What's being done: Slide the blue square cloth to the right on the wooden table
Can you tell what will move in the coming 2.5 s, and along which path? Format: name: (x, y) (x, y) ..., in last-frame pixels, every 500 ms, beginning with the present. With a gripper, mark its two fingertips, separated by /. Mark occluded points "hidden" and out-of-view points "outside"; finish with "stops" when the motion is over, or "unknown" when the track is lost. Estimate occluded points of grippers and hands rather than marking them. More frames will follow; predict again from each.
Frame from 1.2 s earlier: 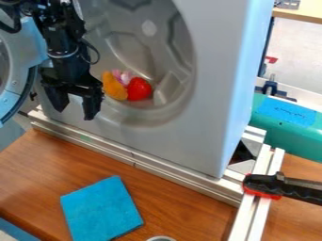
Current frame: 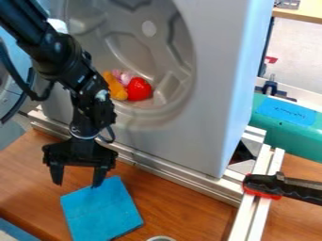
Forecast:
blue square cloth: (100, 211) (100, 211) (105, 208) (118, 205) (132, 204) (132, 204)
black robot gripper: (58, 184)/(96, 187) (56, 197)/(92, 200) (63, 200)/(96, 207) (100, 194)/(131, 202) (148, 192)/(181, 199) (112, 165)/(146, 176)

